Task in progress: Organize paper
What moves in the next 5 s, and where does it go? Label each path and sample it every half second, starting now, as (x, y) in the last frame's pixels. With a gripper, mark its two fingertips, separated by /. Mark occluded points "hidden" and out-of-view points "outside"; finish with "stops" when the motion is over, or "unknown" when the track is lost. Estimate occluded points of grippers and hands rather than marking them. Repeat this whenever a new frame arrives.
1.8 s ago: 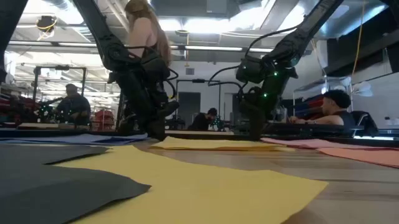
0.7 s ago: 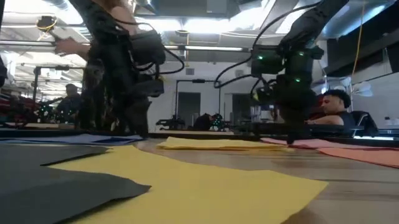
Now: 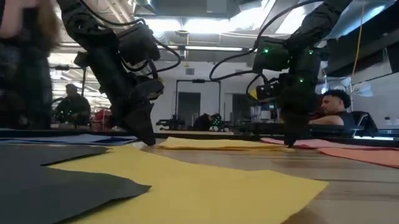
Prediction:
yellow paper sheet: (168, 184) (168, 184) (168, 184) (168, 184) (168, 184) (168, 184) (168, 184) (173, 186) (181, 188) (196, 188) (196, 188)
dark gray paper sheets: (53, 182) (53, 182) (53, 182) (53, 182) (53, 182) (53, 182) (53, 182) (56, 182) (59, 183) stops
left gripper: (152, 146)/(149, 144) (152, 146)/(149, 144) (152, 145)/(149, 144) (147, 144)/(145, 142) (144, 113)/(141, 111) (133, 99)/(130, 97) (119, 91)/(84, 90) (112, 89)/(71, 87) (108, 88)/(69, 86) stops
right gripper: (288, 146)/(291, 147) (282, 146)/(285, 148) (279, 147)/(281, 148) (287, 149)/(290, 149) (282, 118)/(290, 122) (299, 116)/(325, 118) (290, 150)/(366, 161) (299, 162)/(358, 191) (321, 171)/(347, 208) (365, 190)/(375, 194) (393, 186)/(398, 189)

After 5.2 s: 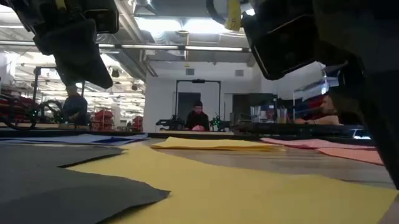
yellow paper sheet: (196, 188) (196, 188) (196, 186) (180, 178) (160, 169) (140, 161) (130, 156) (125, 163) (128, 174) (123, 174) (120, 152)
dark gray paper sheets: (62, 184) (62, 184) (61, 184) (60, 179) (59, 173) (57, 167) (55, 165) (54, 167) (55, 169) (54, 169) (56, 164)
left gripper: (108, 88)/(69, 86) (108, 88)/(69, 86) (107, 88)/(68, 86) (90, 93)/(55, 89) (69, 100)/(40, 92) (49, 106)/(25, 95) (23, 134)/(11, 128) (3, 157)/(0, 154) stops
right gripper: (398, 187)/(398, 190) (349, 183)/(360, 185) (349, 185)/(360, 188) (318, 171)/(327, 173) (278, 152)/(285, 153) (239, 134)/(244, 134) (241, 127)/(246, 128) (248, 126)/(253, 129) (251, 143)/(261, 151) (246, 161)/(259, 167) (237, 131)/(245, 131)

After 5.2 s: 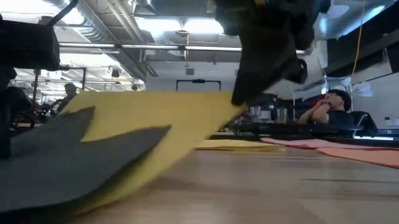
yellow paper sheet: (125, 138) (136, 136) (171, 113) (211, 116) (237, 137) (221, 136) (214, 136) (219, 139) (219, 141) stops
dark gray paper sheets: (59, 161) (51, 159) (75, 161) (76, 170) stops
right gripper: (236, 105)/(243, 105) (223, 98)/(225, 98) (223, 75)/(225, 76) (256, 73)/(258, 73) (281, 103)/(284, 103) (264, 112)/(267, 113) (268, 114)/(271, 116) (275, 111)/(277, 113) (279, 115)/(281, 116) (281, 121)/(284, 123) (271, 118)/(287, 126)

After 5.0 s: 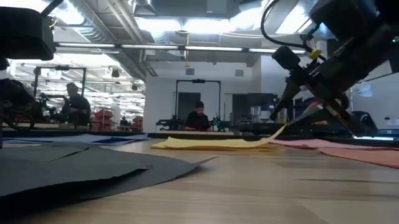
dark gray paper sheets: (76, 170) (76, 170) (76, 170) (76, 170) (76, 170) (76, 170) (76, 170) (77, 169) (79, 166) (81, 164) (84, 164)
left gripper: outside outside outside outside (19, 152)/(14, 149) (36, 151)/(31, 148) (36, 151)/(31, 148) outside outside outside outside
right gripper: (271, 118)/(287, 126) (261, 114)/(275, 126) (269, 119)/(277, 135) (267, 107)/(273, 113) (248, 114)/(252, 114) (203, 149)/(206, 149) (192, 140)/(196, 140) (186, 126)/(190, 126) (187, 127)/(191, 127) (195, 137)/(199, 137) (207, 153)/(211, 154)

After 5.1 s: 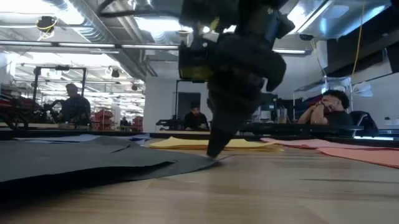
dark gray paper sheets: (85, 164) (85, 164) (85, 164) (93, 171) (95, 173) (97, 172) (96, 173) (98, 176) (113, 182) stops
right gripper: (209, 156)/(214, 157) (207, 157)/(212, 159) (204, 159)/(210, 160) (247, 176)/(255, 179) (293, 177)/(303, 179) (284, 164)/(293, 166) (239, 163)/(245, 165) (236, 169)/(243, 171) (233, 162)/(240, 164) (247, 144)/(254, 146) (249, 171)/(256, 173)

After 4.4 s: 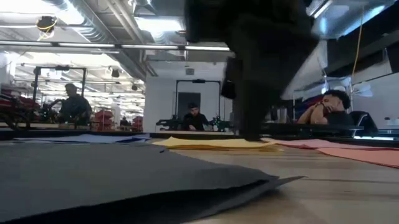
dark gray paper sheets: (114, 182) (114, 182) (113, 182) (112, 182) (111, 182) (108, 181) (103, 181) (103, 183) (103, 184) (103, 184) (99, 184)
right gripper: (246, 139)/(254, 141) (249, 166)/(256, 168) (241, 156)/(248, 158) (230, 137)/(237, 139) (234, 149)/(242, 152) (229, 167)/(238, 170) (222, 164)/(231, 167) (249, 166)/(258, 169) (259, 184)/(268, 186) (252, 189)/(262, 192) (225, 194)/(236, 197)

